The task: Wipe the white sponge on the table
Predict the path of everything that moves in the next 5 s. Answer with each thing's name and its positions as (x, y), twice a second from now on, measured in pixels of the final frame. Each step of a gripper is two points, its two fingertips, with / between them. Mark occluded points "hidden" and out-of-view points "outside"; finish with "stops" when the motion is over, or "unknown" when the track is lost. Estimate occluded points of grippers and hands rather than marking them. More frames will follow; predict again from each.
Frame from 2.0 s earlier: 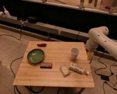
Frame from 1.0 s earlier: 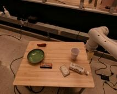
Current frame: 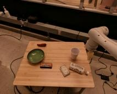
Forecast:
robot's right gripper: (89, 60)/(85, 49) (89, 60)/(85, 49) (80, 64)/(74, 53) (77, 67)/(70, 56) (73, 72)/(67, 61) (73, 74)/(67, 63) (71, 74)/(65, 64) (67, 75)/(63, 65) (68, 76)/(65, 65) (67, 79)/(62, 68) (67, 75)/(65, 70)

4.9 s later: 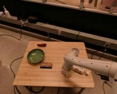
white sponge: (66, 72) (66, 71) (65, 68) (61, 68) (57, 74) (59, 80) (65, 80) (70, 74) (67, 68) (62, 67) (57, 74)
robot's right gripper: (67, 76)/(64, 69) (66, 72)/(66, 71) (64, 68)/(64, 67) (60, 67)/(59, 67) (56, 74)/(56, 73) (58, 80)/(58, 79) (64, 80)/(64, 79) (69, 72)/(69, 71) (66, 67)/(66, 66) (61, 66)/(60, 65) (55, 71)/(54, 70)

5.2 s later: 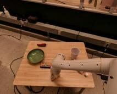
white sponge: (55, 77) (58, 80) (67, 77) (64, 73) (61, 70) (61, 72) (61, 78) (62, 83) (65, 78) (63, 74) (62, 70)
robot's right gripper: (54, 75)/(53, 74) (57, 78)/(56, 78) (66, 75)/(66, 75) (67, 68)/(67, 68) (63, 66)/(62, 65) (56, 71)/(55, 70) (55, 77)/(54, 76) (61, 82)/(61, 81) (69, 74)/(68, 74) (68, 69)/(67, 68) (62, 67)/(61, 67)

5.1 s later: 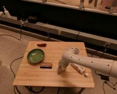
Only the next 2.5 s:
white sponge: (61, 70) (58, 76) (60, 80) (65, 79) (68, 73) (66, 70)
robot's right gripper: (60, 68)/(60, 67) (57, 74)/(56, 74) (59, 78)/(58, 77) (66, 79)/(66, 78) (69, 71)/(68, 70) (63, 68)/(63, 68)

